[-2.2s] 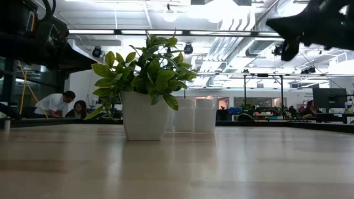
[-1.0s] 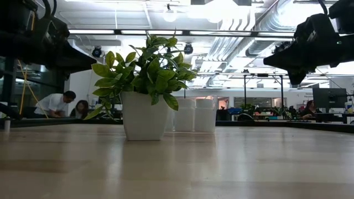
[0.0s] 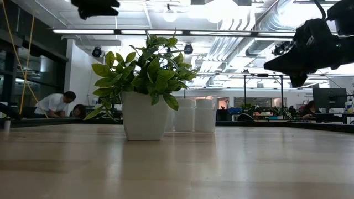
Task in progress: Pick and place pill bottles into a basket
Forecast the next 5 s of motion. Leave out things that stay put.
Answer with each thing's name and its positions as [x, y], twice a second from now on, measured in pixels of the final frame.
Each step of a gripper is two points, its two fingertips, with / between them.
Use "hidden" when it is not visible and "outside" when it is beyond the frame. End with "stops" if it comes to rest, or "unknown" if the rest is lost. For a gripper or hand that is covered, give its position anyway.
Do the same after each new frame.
robot's left gripper: [118, 14]/[119, 4] [129, 35]/[133, 26] [139, 64]/[144, 56] [138, 81]/[145, 73] [140, 97]/[146, 95] [137, 102]/[144, 103] [139, 108]/[145, 109] [138, 109]/[143, 111] [138, 109]/[143, 110] [135, 112]/[138, 113] [137, 111]/[141, 111]
robot's right gripper: [264, 66]/[264, 66] [266, 75]/[266, 75] [266, 76]/[266, 76] [267, 79]/[267, 79] [268, 79]/[268, 79] [269, 83]/[269, 83] stops

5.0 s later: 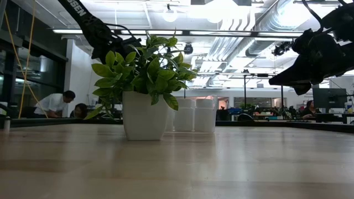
robot's left gripper: [137, 111]/[141, 111] [140, 109]/[144, 109] [140, 109]/[144, 109] [147, 102]/[151, 101] [159, 88]/[164, 86] [173, 76]/[177, 74] [178, 73]/[181, 70] [171, 80]/[172, 77] [167, 91]/[168, 90] [170, 102]/[171, 101] [170, 102]/[172, 101]

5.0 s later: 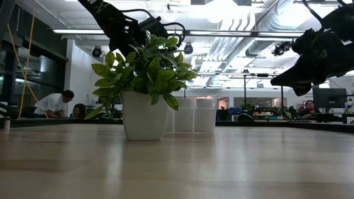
robot's left gripper: [170, 102]/[172, 101] [187, 31]/[190, 27] [161, 27]/[161, 25] [110, 42]/[109, 40] [103, 22]/[102, 21] [94, 31]/[93, 30] [89, 40]/[87, 38] [89, 43]/[88, 42] [89, 43]/[87, 40] stops
robot's right gripper: [272, 84]/[272, 84] [272, 84]/[272, 84] [270, 71]/[270, 71] [269, 58]/[269, 58] [266, 44]/[266, 44] [267, 39]/[267, 39] [272, 33]/[272, 33] [278, 50]/[278, 50] [277, 45]/[277, 45] [269, 58]/[269, 58] [270, 60]/[270, 60]

